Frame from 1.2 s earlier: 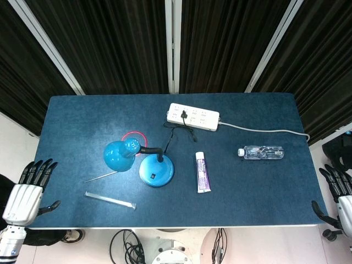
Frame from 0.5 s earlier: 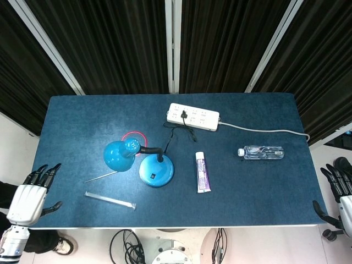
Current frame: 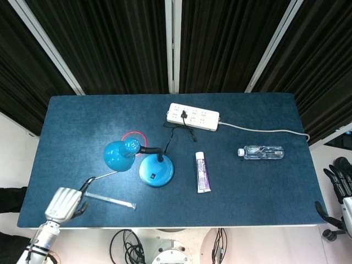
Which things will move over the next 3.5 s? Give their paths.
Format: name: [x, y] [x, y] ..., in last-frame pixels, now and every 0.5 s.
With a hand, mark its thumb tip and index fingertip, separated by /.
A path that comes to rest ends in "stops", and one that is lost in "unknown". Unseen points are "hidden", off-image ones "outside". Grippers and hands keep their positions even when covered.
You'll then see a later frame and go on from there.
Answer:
left robot hand: [87, 202]/[95, 178] [119, 201]/[130, 178] [136, 198]/[150, 176] [139, 196]/[155, 175] [140, 195]/[155, 175] [137, 194]/[151, 174] [118, 189]/[129, 167] [79, 179]/[85, 157]
right robot hand: [316, 202]/[324, 169] [319, 202]/[328, 169] [322, 202]/[331, 169] [323, 201]/[332, 168] [324, 201]/[333, 168] [324, 201]/[332, 168] [320, 200]/[328, 168] [314, 201]/[321, 168]

